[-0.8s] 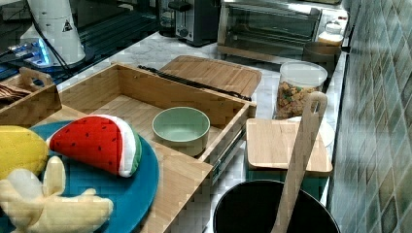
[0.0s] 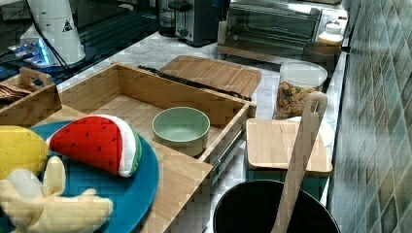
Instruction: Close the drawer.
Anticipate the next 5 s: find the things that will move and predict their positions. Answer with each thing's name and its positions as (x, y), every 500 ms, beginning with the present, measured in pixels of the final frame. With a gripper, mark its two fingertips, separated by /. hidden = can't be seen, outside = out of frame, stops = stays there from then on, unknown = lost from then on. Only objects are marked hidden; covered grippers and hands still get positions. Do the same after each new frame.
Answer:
wooden drawer with black handle: (154, 115) (154, 115) (154, 115) (154, 115) (154, 115) (154, 115) (148, 119) (140, 125) (132, 130) (111, 145) (82, 166)
light green bowl: (181, 131) (181, 131) (181, 131) (181, 131) (181, 131) (181, 131) (175, 136) (169, 142) (162, 148) hidden hidden
robot gripper: (220, 20)/(225, 21) (219, 39)/(223, 39) (216, 55)/(221, 56) (212, 67)/(218, 69) (210, 76)/(215, 78) (207, 85)/(212, 86) (199, 91)/(205, 92) (190, 95)/(196, 97) (182, 100)/(188, 102) (164, 114)/(171, 116) (140, 134)/(147, 136)

